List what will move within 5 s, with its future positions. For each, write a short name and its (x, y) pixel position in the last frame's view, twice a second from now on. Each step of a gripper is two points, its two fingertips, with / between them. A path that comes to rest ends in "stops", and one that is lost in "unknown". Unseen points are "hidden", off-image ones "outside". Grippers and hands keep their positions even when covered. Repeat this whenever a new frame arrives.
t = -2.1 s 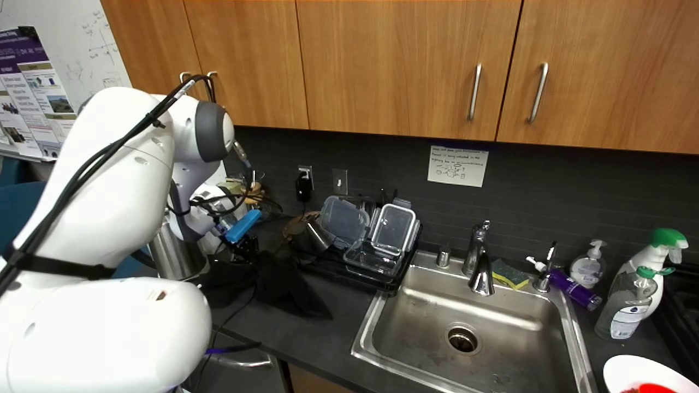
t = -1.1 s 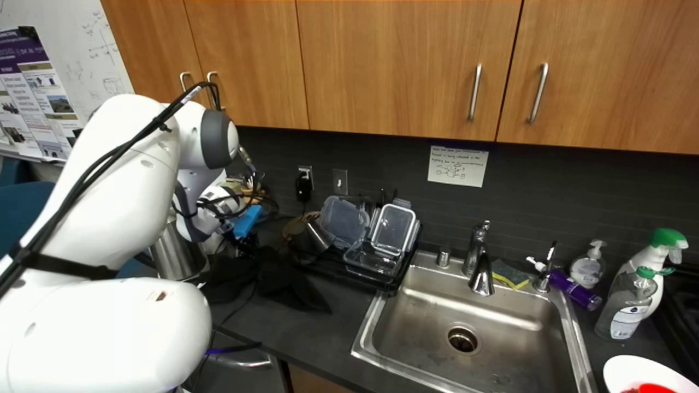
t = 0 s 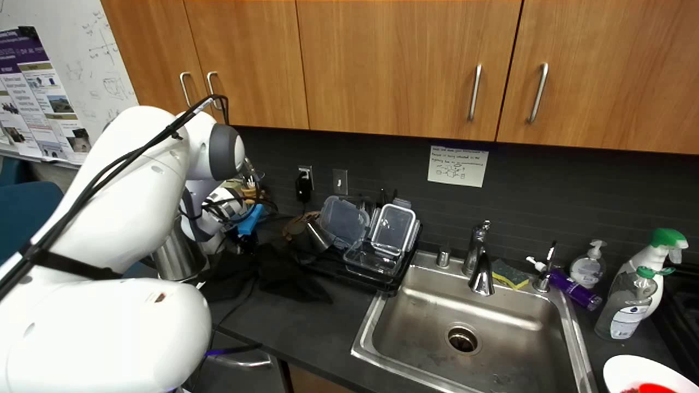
gripper: (260, 256)/(259, 257) (260, 252)/(259, 253) (260, 248)/(260, 249) (261, 248)/(260, 249) (260, 250)/(260, 251) (257, 254)/(256, 255) (249, 262)/(248, 263) (243, 269)/(242, 270) (242, 271)/(241, 272) (248, 269)/(247, 271) (257, 264)/(256, 266)

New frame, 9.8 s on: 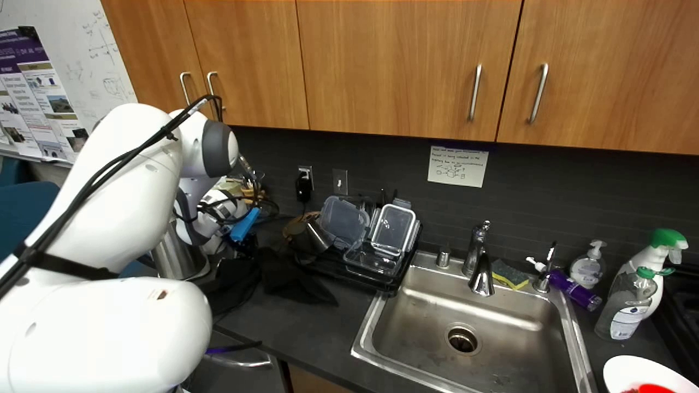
gripper: (260, 258)/(259, 260) (262, 252)/(262, 253) (264, 251)/(263, 253) (264, 253)/(263, 255) (264, 254)/(263, 256) (262, 257)/(262, 258) (259, 261)/(259, 262) (256, 265)/(255, 267) (253, 269)/(252, 270) stops

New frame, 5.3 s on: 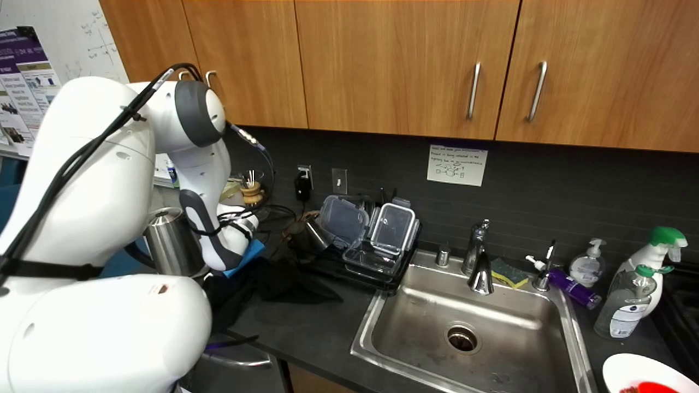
black cloth: (259, 289) (257, 291) (255, 293) (253, 297) (250, 301) (248, 304) (247, 305) (246, 307) stops
gripper: (249, 273)/(247, 274) (247, 274)/(246, 275) (242, 278)/(240, 279) (238, 282)/(236, 282) (231, 286)/(229, 287) (223, 292)/(222, 293) (222, 294)/(220, 294) (222, 294)/(220, 294) (217, 299)/(215, 299) stops

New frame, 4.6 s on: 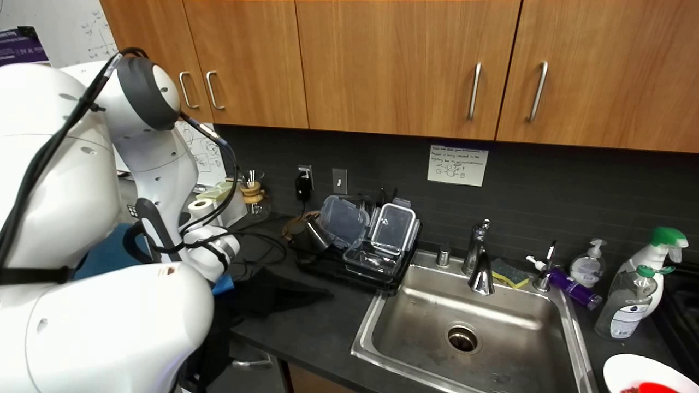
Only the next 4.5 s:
black cloth: (244, 311) (244, 311) (244, 312) (245, 312) (247, 312) (260, 316) (266, 318) stops
gripper: (217, 302)/(215, 302) (219, 303)/(217, 304) (222, 305)/(219, 306) (222, 305)/(220, 306) (224, 306)/(222, 306) (243, 304)/(241, 305) (253, 305)/(251, 306) (254, 304)/(252, 305) stops

